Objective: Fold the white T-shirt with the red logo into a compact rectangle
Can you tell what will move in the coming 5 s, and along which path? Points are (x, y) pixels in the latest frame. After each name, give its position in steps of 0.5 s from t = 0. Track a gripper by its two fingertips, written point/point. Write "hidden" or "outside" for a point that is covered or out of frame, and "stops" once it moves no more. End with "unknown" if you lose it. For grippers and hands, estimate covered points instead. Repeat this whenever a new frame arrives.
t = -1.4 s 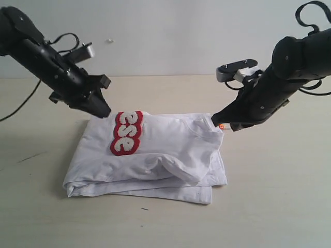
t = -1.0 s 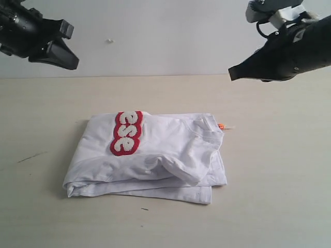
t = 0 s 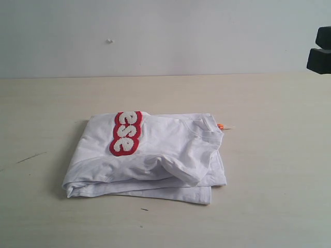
robot's right gripper: (321, 34)/(321, 34) (320, 35)/(321, 35) (320, 35)/(321, 35) (320, 35)/(321, 35) (321, 35)/(321, 35) (321, 35)/(321, 35) (321, 35)/(321, 35) (321, 35)/(321, 35) (330, 52)/outside outside outside

